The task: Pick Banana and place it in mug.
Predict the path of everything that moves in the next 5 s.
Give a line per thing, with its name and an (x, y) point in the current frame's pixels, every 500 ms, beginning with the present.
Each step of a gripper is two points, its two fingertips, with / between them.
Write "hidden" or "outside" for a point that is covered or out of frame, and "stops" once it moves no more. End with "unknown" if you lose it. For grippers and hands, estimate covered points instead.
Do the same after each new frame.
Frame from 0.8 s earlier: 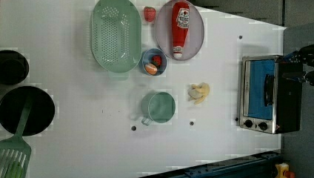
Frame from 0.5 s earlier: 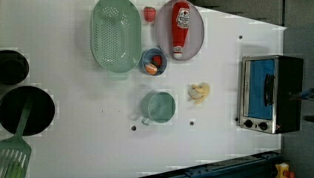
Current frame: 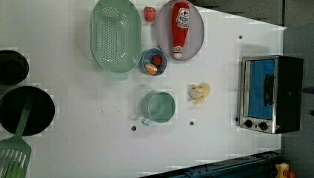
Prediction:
peeled plush banana: (199, 93) (199, 93) (199, 93) (206, 95) (217, 98) (229, 101) (244, 97) (216, 107) (175, 110) (160, 109) (157, 109)
black robot gripper: (300, 91)/(309, 113) (223, 93)/(236, 108) (207, 91)/(219, 104) (206, 92)/(217, 102) (217, 95)/(225, 101) (227, 98)/(233, 101) (242, 93)/(248, 98) (215, 102)/(221, 108) (175, 106)/(181, 111) (162, 103)/(171, 113) (163, 100)/(177, 116)

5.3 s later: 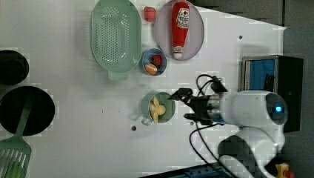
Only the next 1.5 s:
black robot gripper: (168, 98)/(184, 116) (213, 96)/(227, 115) (259, 93)/(270, 115) (299, 90)/(308, 114)

